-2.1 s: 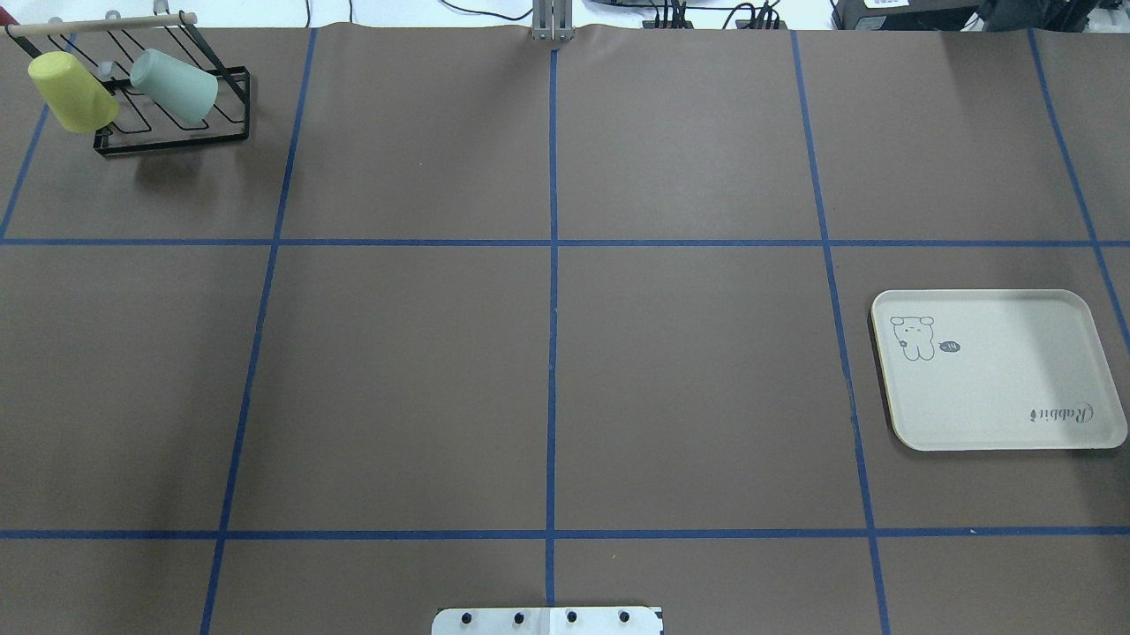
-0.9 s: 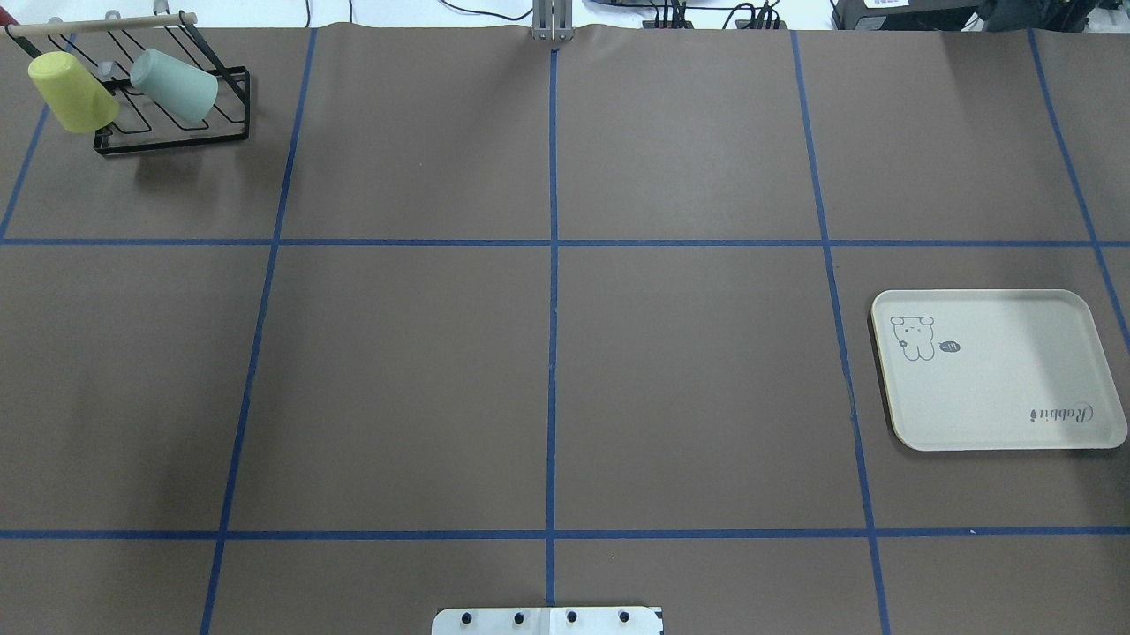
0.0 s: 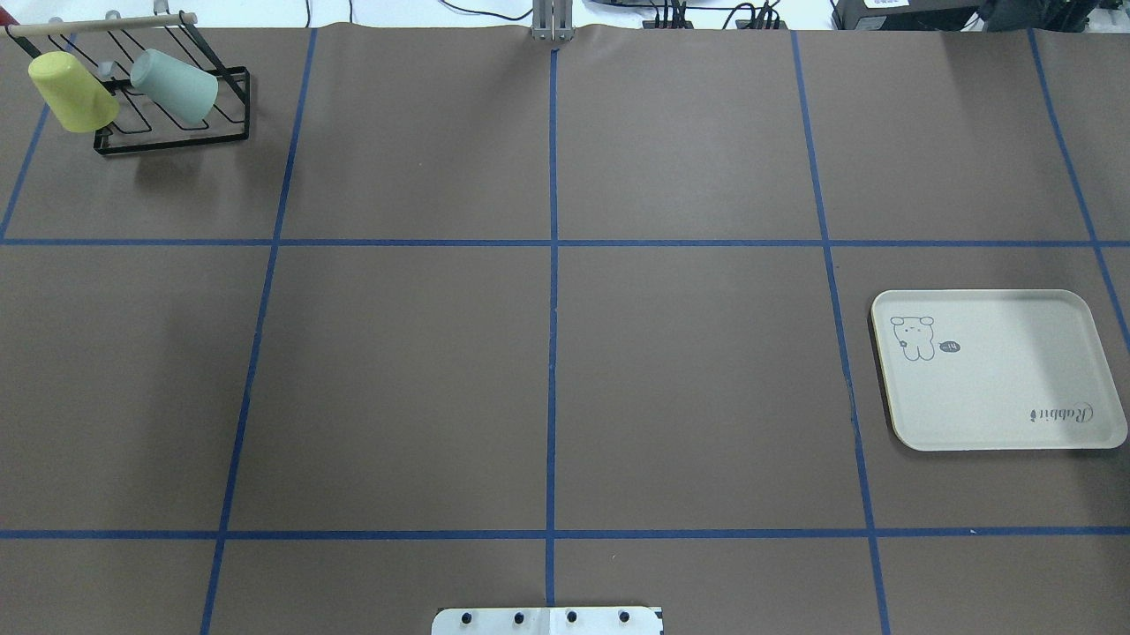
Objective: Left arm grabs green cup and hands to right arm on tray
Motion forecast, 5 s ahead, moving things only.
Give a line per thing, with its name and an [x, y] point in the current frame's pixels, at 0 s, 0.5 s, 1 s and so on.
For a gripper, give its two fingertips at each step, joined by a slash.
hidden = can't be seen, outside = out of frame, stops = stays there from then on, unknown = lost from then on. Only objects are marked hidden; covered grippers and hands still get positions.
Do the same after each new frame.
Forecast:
pale green cup: [175, 85] [175, 85] [175, 85] [175, 85] [175, 85] [175, 85] [177, 86] [175, 90] [165, 76] [152, 49] [139, 35]
robot's left gripper: outside outside/[35, 70] [93, 25]/[144, 35] [109, 41]/[160, 51] [116, 56]/[166, 67] [119, 51]/[170, 64] [140, 69]/[189, 82] [146, 79]/[191, 93] [142, 67]/[181, 79] [138, 37]/[176, 49] [92, 6]/[131, 15]

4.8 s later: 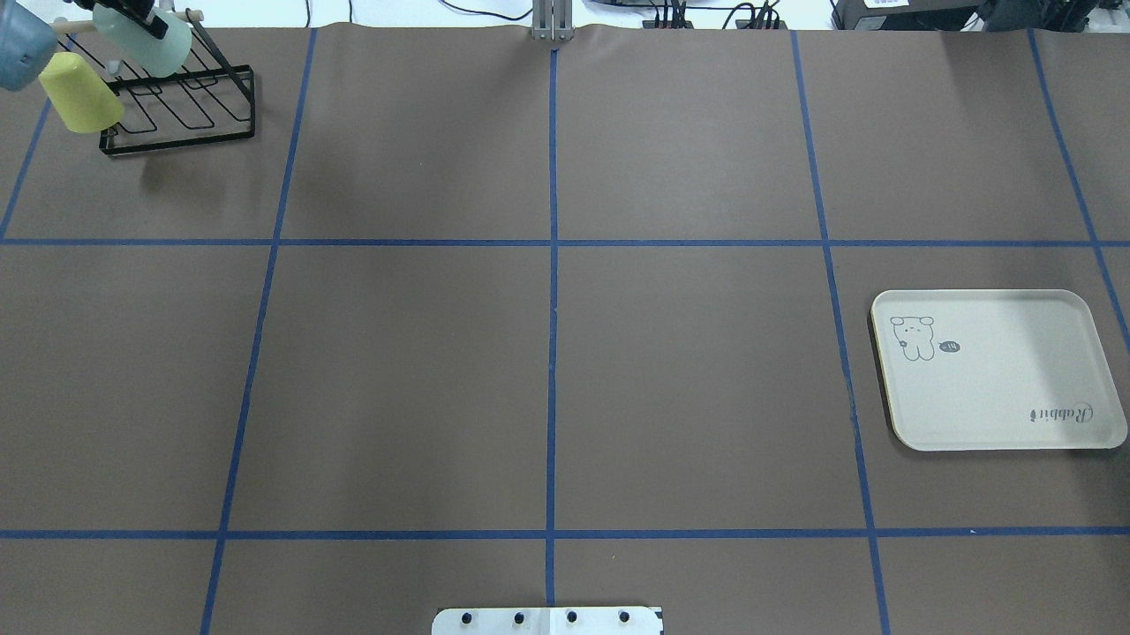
pale green cup: [145, 35] [132, 35] [120, 35] [188, 55] [277, 89] [351, 120] [401, 159] [443, 201] [480, 224] [513, 237] [542, 250]
robot's left gripper: [117, 21]/[155, 31] [84, 5]/[122, 13] [92, 26]/[130, 27] [164, 50]/[202, 41] [258, 83]/[290, 80] [345, 109]/[367, 121] [383, 146]/[394, 171] [437, 183]/[441, 212] [480, 212]/[474, 245] [509, 212]/[500, 241] [540, 243]/[534, 270]
robot's right gripper: outside outside outside outside outside [1053, 165]/[1098, 180] [918, 101]/[968, 139] [832, 68]/[889, 128] [793, 29]/[857, 107] [750, 36]/[821, 126] [715, 63]/[790, 151]

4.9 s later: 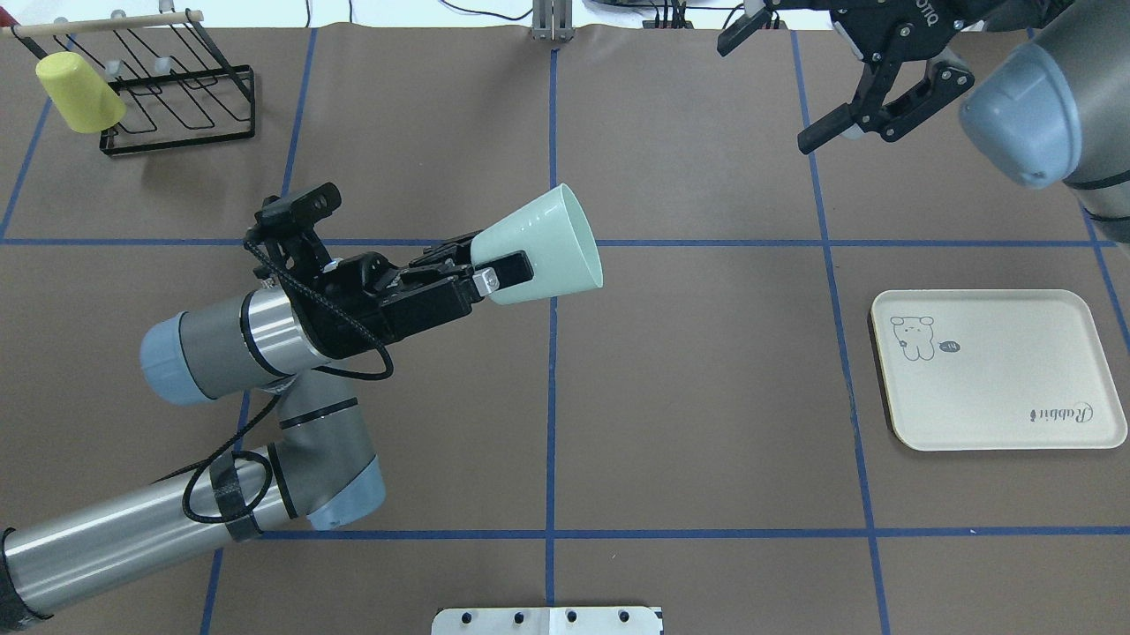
pale green cup: [540, 249] [554, 261] [569, 274] [569, 277] [599, 266] [600, 249] [582, 236] [551, 231] [557, 249] [577, 273] [594, 285]
robot's left gripper: [536, 238]/[530, 265] [561, 257]/[556, 283] [567, 264]/[562, 290] [563, 266]/[559, 291] [587, 252]/[594, 275] [590, 237]/[611, 260] [557, 217]/[576, 229] [536, 223]/[551, 230] [545, 241]/[559, 247] [564, 265]/[579, 268] [578, 284]/[593, 289]
robot's right gripper: [720, 58]/[794, 146] [675, 99]/[751, 179] [641, 90]/[704, 163] [676, 76]/[716, 151] [718, 103]/[738, 179] [754, 112]/[756, 201] [732, 139]/[722, 233] [686, 165]/[680, 260] [652, 144]/[651, 242] [637, 139]/[638, 240] [620, 141]/[627, 245]

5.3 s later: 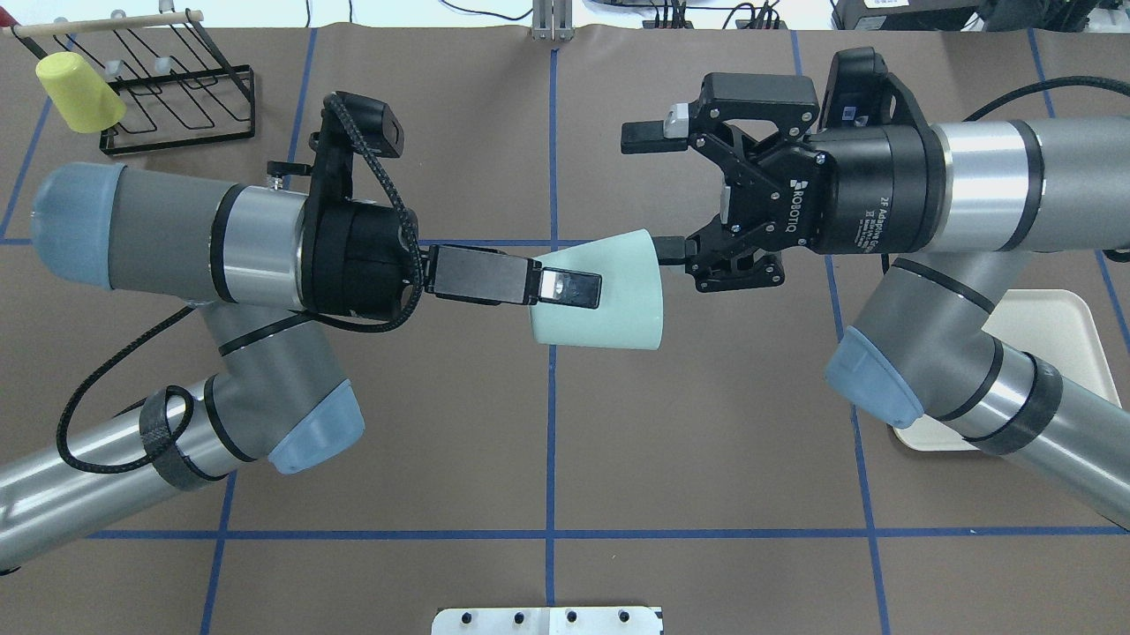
pale green cup: [602, 291] [619, 304] [623, 307] [629, 319] [641, 326] [651, 329] [656, 335] [657, 337] [660, 338] [669, 336] [701, 324]
robot's left gripper: [586, 292]/[601, 296] [599, 307]/[615, 312] [603, 309]/[620, 314] [608, 317]/[626, 323] [619, 331]/[638, 337] [627, 335]/[646, 343] [631, 342]/[650, 349] [632, 345]/[652, 352] [634, 345]/[654, 353] [641, 343]/[662, 348] [639, 340]/[669, 339]
robot's right gripper: [619, 143]/[626, 246] [615, 147]/[622, 249] [650, 201]/[660, 293] [644, 199]/[661, 291] [613, 199]/[643, 285] [616, 217]/[655, 296] [628, 248]/[661, 304] [635, 281]/[658, 317] [640, 296]/[654, 315] [647, 299]/[654, 309] [672, 289]/[676, 294]

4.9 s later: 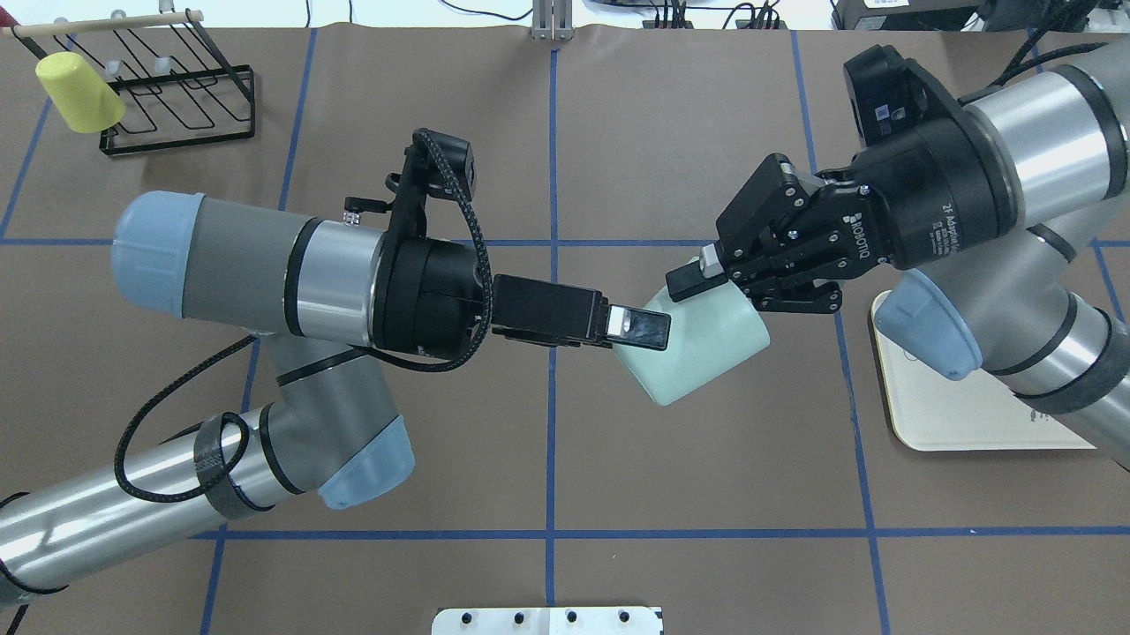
pale green cup: [692, 332] [756, 273] [792, 195] [826, 116] [862, 136] [939, 189] [1012, 252] [1055, 299] [1078, 333] [1069, 351] [1038, 364]
robot's left gripper: [639, 340]/[669, 339] [635, 334]/[667, 331] [603, 279]/[645, 266] [541, 234]/[595, 229] [470, 231]/[528, 243] [367, 245]/[424, 280] [166, 272]/[223, 313] outside outside outside outside
robot's right gripper: [669, 291]/[672, 296] [729, 235]/[732, 240] [801, 91]/[803, 96] [823, 57]/[825, 61] [838, 100]/[842, 103] [903, 171]/[908, 171] [978, 242]/[983, 242] [1037, 300]/[1041, 300] [1052, 327]/[1057, 327] [1048, 344]/[1052, 345] [1008, 358]/[1014, 358]

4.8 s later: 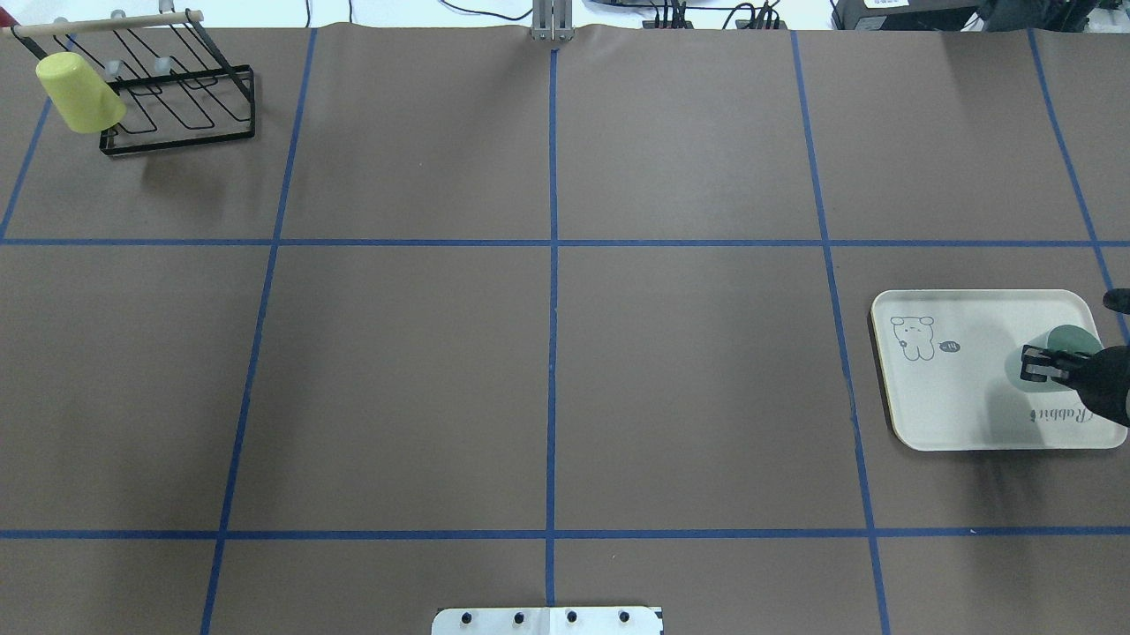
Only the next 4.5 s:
pale green cup: [1054, 360] [1021, 368] stops
robot's right gripper: [1027, 352]/[1031, 352] [987, 359]/[1000, 360] [992, 350]/[1047, 350] [1060, 310]/outside outside outside outside outside outside outside

